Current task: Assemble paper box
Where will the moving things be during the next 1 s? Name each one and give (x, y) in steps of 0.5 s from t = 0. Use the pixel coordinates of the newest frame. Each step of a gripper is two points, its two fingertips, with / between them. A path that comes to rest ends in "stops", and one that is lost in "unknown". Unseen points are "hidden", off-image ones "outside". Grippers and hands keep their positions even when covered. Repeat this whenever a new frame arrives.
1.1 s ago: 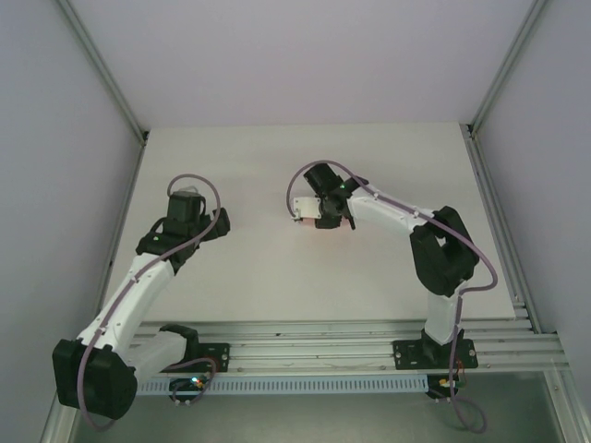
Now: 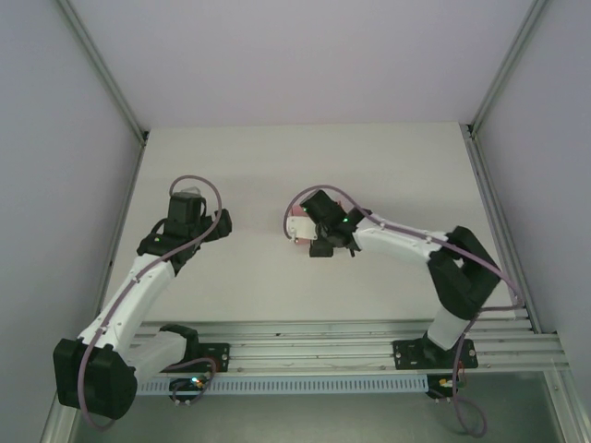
robot's left gripper: (187, 223)/(221, 215) (174, 209)/(209, 205) (165, 223)/(198, 218)
robot's right gripper: (316, 241)/(317, 208) (379, 197)/(413, 188) (391, 209)/(423, 204)

